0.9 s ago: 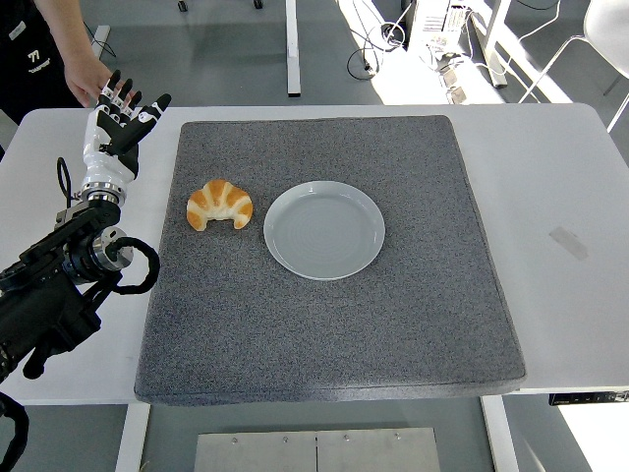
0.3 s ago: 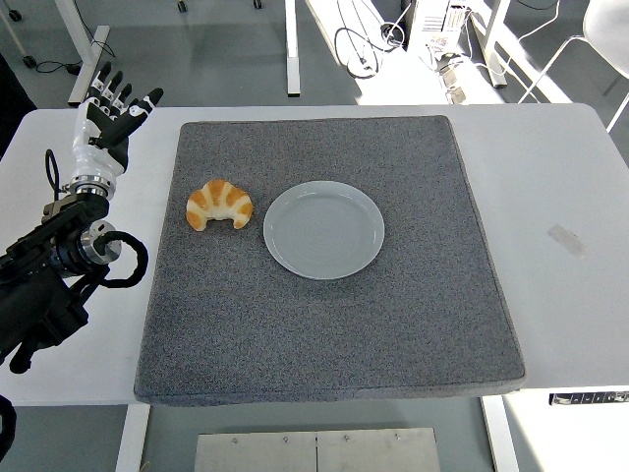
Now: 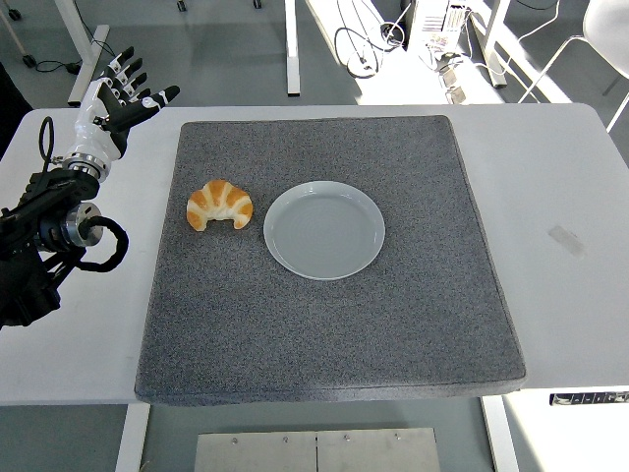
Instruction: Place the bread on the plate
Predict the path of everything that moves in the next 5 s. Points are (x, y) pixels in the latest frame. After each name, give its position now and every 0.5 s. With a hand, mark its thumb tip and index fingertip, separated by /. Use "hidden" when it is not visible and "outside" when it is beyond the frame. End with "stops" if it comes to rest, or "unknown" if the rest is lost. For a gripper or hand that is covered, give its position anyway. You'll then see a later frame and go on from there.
croissant: (219, 204) (219, 204) (219, 204) (219, 204) (219, 204) (219, 204) (219, 204) (219, 204) (222, 206) (212, 193) (204, 150)
black and white robot hand: (177, 89)/(145, 75) (188, 107)/(171, 53) (203, 149)/(207, 83) (198, 177)/(211, 110) (203, 201)/(221, 135) (207, 216)/(227, 152) (213, 222)/(233, 160) (219, 224)/(237, 169) (223, 221)/(239, 183) (215, 202)/(230, 172) (207, 159)/(221, 129)

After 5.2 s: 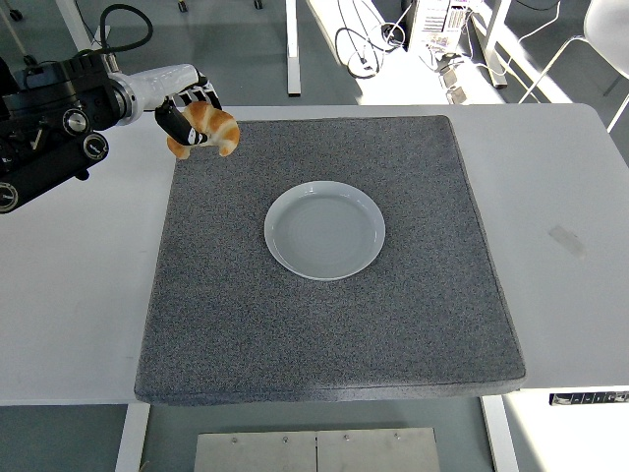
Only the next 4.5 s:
croissant: (202, 129) (265, 140) (321, 169) (332, 197) (322, 212) stops
black and white robot hand: (205, 139)/(220, 107) (267, 151)/(284, 120) (323, 180)/(342, 149) (334, 208)/(352, 179) (323, 222)/(341, 194) (321, 216)/(343, 170) (314, 157)/(323, 94) (259, 73)/(241, 13) (154, 59)/(124, 54) (139, 87)/(124, 91)

